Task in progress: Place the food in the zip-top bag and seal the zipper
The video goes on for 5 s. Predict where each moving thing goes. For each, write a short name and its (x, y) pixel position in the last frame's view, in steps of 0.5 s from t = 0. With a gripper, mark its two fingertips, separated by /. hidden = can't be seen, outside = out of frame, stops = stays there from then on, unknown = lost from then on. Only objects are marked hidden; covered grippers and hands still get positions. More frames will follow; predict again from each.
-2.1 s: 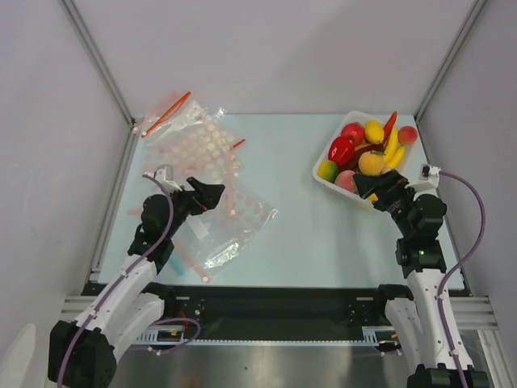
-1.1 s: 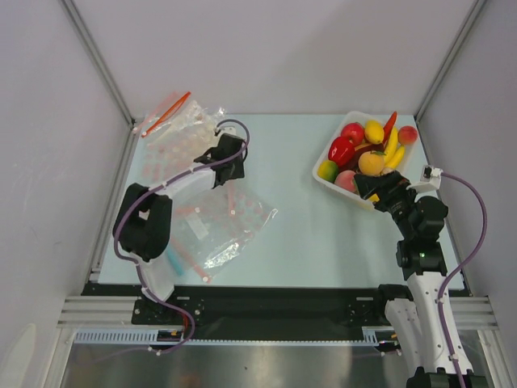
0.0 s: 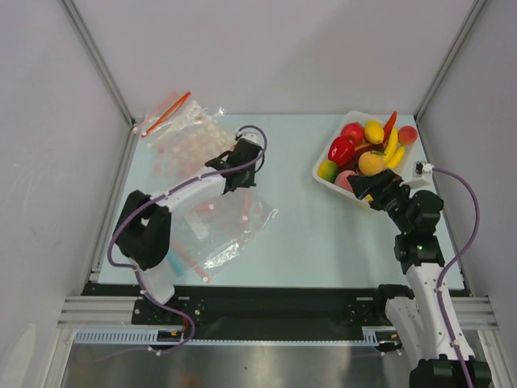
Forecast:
clear zip-top bag with pink dots and pink zipper: (206, 183) (231, 189) (255, 195) (266, 198) (266, 198) (271, 199) (277, 200) (280, 200) stops
robot's left gripper: (246, 180)/(246, 180) (270, 186)/(270, 186) (294, 198)/(294, 198) (286, 193)/(288, 194) (283, 194)/(295, 200) (272, 188)/(274, 189) (253, 178)/(256, 179) (265, 191)/(288, 204) (287, 196)/(313, 212) (308, 202)/(330, 218) (309, 204)/(317, 210)
robot's right gripper: (349, 177)/(365, 184) (304, 198)/(317, 197) (297, 196)/(309, 193) (303, 196)/(303, 196) (302, 196)/(302, 196) (309, 191)/(310, 191) (322, 193)/(327, 194) (320, 192)/(331, 194) (357, 183)/(374, 193) (372, 186)/(389, 199) (376, 188)/(392, 201)

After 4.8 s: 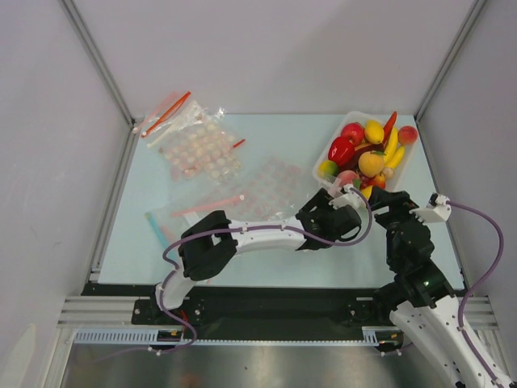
clear zip-top bag with pink dots and pink zipper: (284, 200) (281, 200) (274, 194) (270, 195) (271, 195) (273, 190) (274, 191) (272, 192) (266, 192) stops
robot's left gripper: (311, 204)/(329, 218) (307, 205)/(307, 205) (292, 191)/(292, 191) (286, 194)/(286, 194) (289, 195)/(289, 195) (287, 197)/(302, 203) (277, 195)/(304, 206) (291, 198)/(291, 198) (270, 189)/(270, 189) (248, 187)/(248, 187) (250, 188)/(250, 188)
robot's right gripper: (375, 186)/(391, 199) (374, 187)/(390, 200) (338, 188)/(355, 193) (300, 200)/(314, 198) (301, 200)/(301, 200) (303, 196)/(303, 196) (304, 196)/(304, 196) (302, 197)/(302, 197) (301, 199)/(301, 199) (289, 204)/(289, 204) (291, 200)/(291, 200)

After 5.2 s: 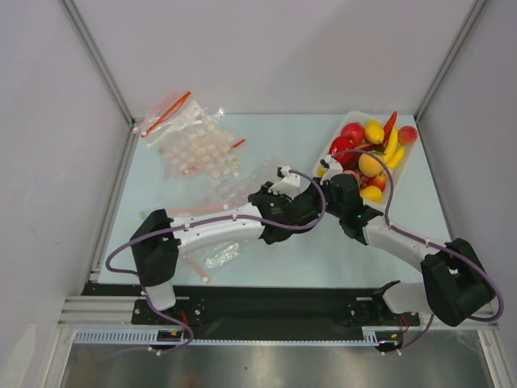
clear zip-top bag with pink dots and pink zipper: (262, 194) (255, 193) (257, 194) (251, 195) (249, 194) (249, 194) (249, 194) (248, 194) (243, 193) (248, 192) (249, 194)
green-yellow mango: (327, 171) (327, 171) (327, 171) (327, 171) (327, 171) (327, 170) (328, 169) (324, 166) (292, 172) (279, 185) (267, 203)
robot's left gripper: (251, 196)/(251, 196) (265, 193)/(265, 193) (272, 196)/(272, 196) (270, 197)/(270, 197) (266, 193)/(266, 193) (266, 193)/(266, 193) stops
robot's right gripper: (295, 199)/(295, 199) (302, 201)/(302, 201) (306, 194)/(319, 196) (320, 179)/(341, 183) (319, 164)/(340, 170) (320, 168)/(339, 174) (327, 167)/(340, 172) (322, 167)/(336, 170) (290, 178)/(302, 173) (278, 187)/(290, 183) (279, 184)/(298, 179)

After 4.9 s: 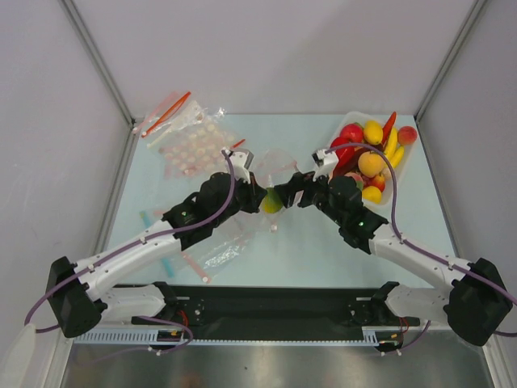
clear zip-top bag with pink dots and pink zipper: (250, 193) (242, 195) (238, 194) (237, 193) (239, 192) (240, 192) (240, 190) (240, 190) (240, 190) (241, 191) (244, 193)
green-yellow mango: (271, 201) (251, 210) (246, 206) (243, 207) (244, 206) (245, 204) (243, 204) (243, 204) (242, 205) hidden hidden
pink peach: (351, 182) (351, 182) (351, 182) (351, 182) (351, 182) hidden hidden (351, 182) (351, 182) (330, 186) (293, 193)
robot's left gripper: (265, 191)/(265, 191) (248, 189)/(248, 189) (233, 185)/(233, 185) (231, 183)/(231, 183) (219, 181)/(219, 181) (237, 184)/(237, 184) (238, 182)/(238, 182) (240, 183)/(240, 183) (242, 183)/(242, 183) (243, 184)/(243, 184) (249, 186)/(249, 186)
robot's right gripper: (276, 186)/(296, 180) (284, 179)/(298, 178) (277, 185)/(285, 185) (281, 183)/(281, 183) (281, 182)/(291, 181) (279, 180)/(299, 178) (318, 161)/(341, 166) (348, 169)/(371, 184) (342, 175)/(364, 189) (350, 166)/(368, 179) (292, 181)/(308, 175)

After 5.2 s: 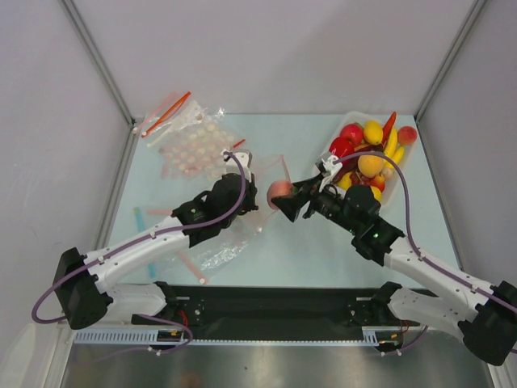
pink peach: (280, 195) (277, 198) (271, 204) (262, 209) stops
orange with green leaf: (371, 164) (371, 164) (371, 164) (371, 164) (371, 164) (371, 164) hidden hidden (312, 161) (297, 170) (287, 176)
small red-yellow apple: (376, 183) (376, 183) hidden hidden hidden hidden hidden hidden (311, 183) (293, 188) (282, 192)
robot's right gripper: (274, 197)/(289, 185) (271, 193)/(289, 182) (277, 186)/(301, 175) (344, 159)/(370, 170) (356, 165)/(380, 178) (356, 167)/(381, 178) (365, 162)/(379, 168) (337, 141)/(356, 145) (304, 172)/(320, 168) (292, 181)/(307, 172) (278, 191)/(290, 180)

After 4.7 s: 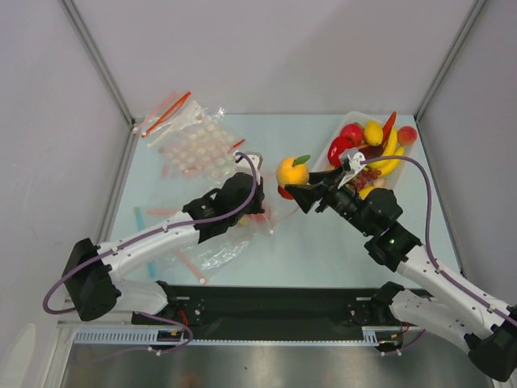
clear zip-top bag with pink dots and pink zipper: (255, 198) (253, 199) (248, 200) (246, 200) (245, 199) (249, 197) (274, 192) (275, 193) (266, 196) (263, 198) (250, 201)
green-yellow mango: (246, 217) (249, 217) (241, 217) (235, 216) hidden hidden (283, 211) (272, 214) (259, 218) (254, 222) (232, 226)
pink peach: (261, 212) (264, 212) (258, 211) (251, 207) hidden hidden (301, 207) (290, 209) (277, 212) (274, 214) (254, 216)
orange with green leaf: (292, 174) (283, 178) (273, 190) (255, 203) (242, 208) (242, 207) (270, 201) (268, 200) (255, 202) (251, 207) (233, 213)
small red-yellow apple: (288, 190) (279, 194) (269, 205) (263, 206) (261, 202) (264, 200) (293, 196) (291, 199) (277, 204) (272, 206) (252, 213)
robot's left gripper: (263, 195)/(263, 195) (261, 191)/(261, 191) (253, 187)/(253, 187) (249, 188)/(249, 188) (241, 187)/(241, 187) (233, 183)/(233, 183) (254, 186)/(254, 186) (229, 182)/(229, 182) (237, 183)/(237, 183) (244, 188)/(244, 188) (227, 181)/(227, 181)
robot's right gripper: (288, 185)/(301, 175) (277, 191)/(289, 180) (265, 205)/(280, 186) (263, 203)/(282, 183) (277, 188)/(296, 178) (276, 193)/(281, 191) (306, 178)/(306, 178) (286, 186)/(289, 184) (291, 183)/(291, 183) (296, 178)/(296, 178) (282, 183)/(283, 182)

